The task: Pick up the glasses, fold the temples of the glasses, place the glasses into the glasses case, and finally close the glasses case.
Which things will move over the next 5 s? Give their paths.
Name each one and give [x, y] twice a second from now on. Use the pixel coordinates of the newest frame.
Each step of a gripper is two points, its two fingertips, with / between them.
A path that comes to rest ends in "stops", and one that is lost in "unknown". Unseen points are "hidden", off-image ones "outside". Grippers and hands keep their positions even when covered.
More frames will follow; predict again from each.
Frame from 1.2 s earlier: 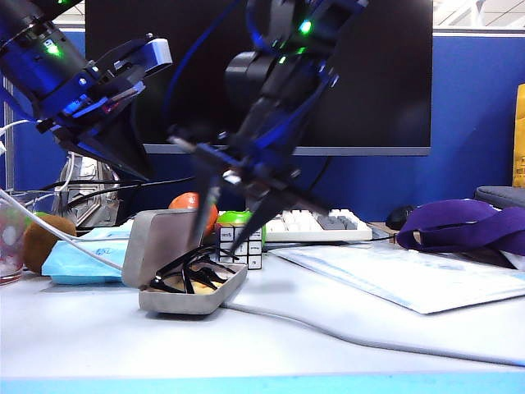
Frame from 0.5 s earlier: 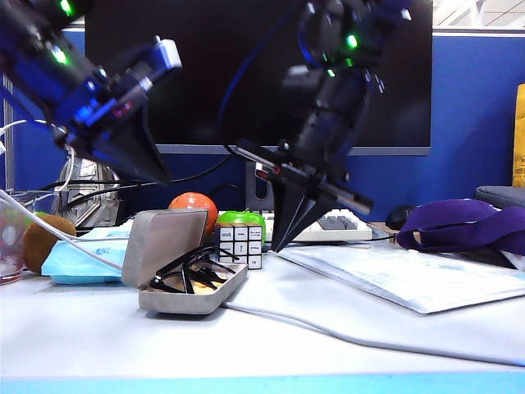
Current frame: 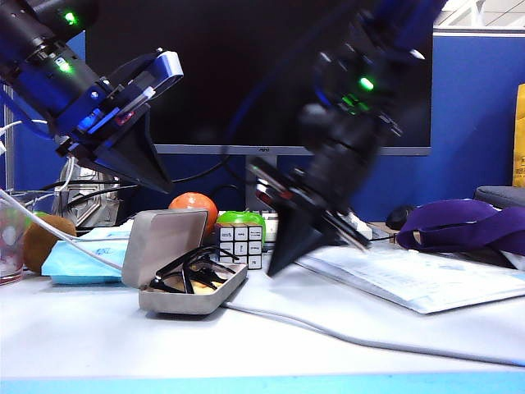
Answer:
grey glasses case: [181, 264] [181, 264] [181, 264] [181, 264] [180, 264] [181, 265] [185, 270] [185, 284] stops
black-framed glasses: [192, 273] [192, 273] [192, 273] [192, 273] [189, 273] [189, 273] [190, 275] [187, 286] [187, 288] hidden hidden
robot's left gripper: [169, 189]/[169, 189] [155, 195]/[155, 195] [160, 223]/[160, 223] [174, 211]/[174, 211] [174, 211]/[174, 211] [183, 207]/[183, 207] [203, 226]/[203, 226] [214, 219]/[214, 219] [214, 244]/[214, 244] [220, 261]/[220, 261] [199, 183]/[199, 183]
robot's right gripper: [265, 274]/[267, 275] [262, 289]/[264, 290] [250, 278]/[251, 280] [246, 276]/[247, 278] [237, 282]/[238, 283] [236, 282]/[238, 284] [235, 283]/[236, 284] [234, 280]/[236, 281] [233, 268]/[234, 269] [236, 269]/[237, 271] [255, 218]/[257, 219]

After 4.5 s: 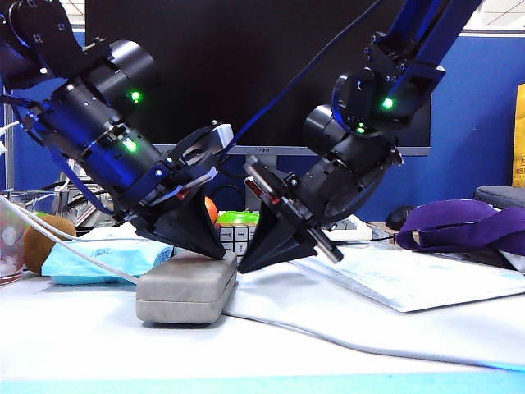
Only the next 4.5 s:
robot's left gripper: [220, 260]/[220, 260] [198, 181]/[198, 181] [177, 61]/[177, 61] outside outside outside outside outside outside outside
robot's right gripper: [236, 269]/[238, 271] [255, 217]/[257, 218] [268, 121]/[270, 122] outside outside [481, 8]/[483, 10] outside outside outside outside

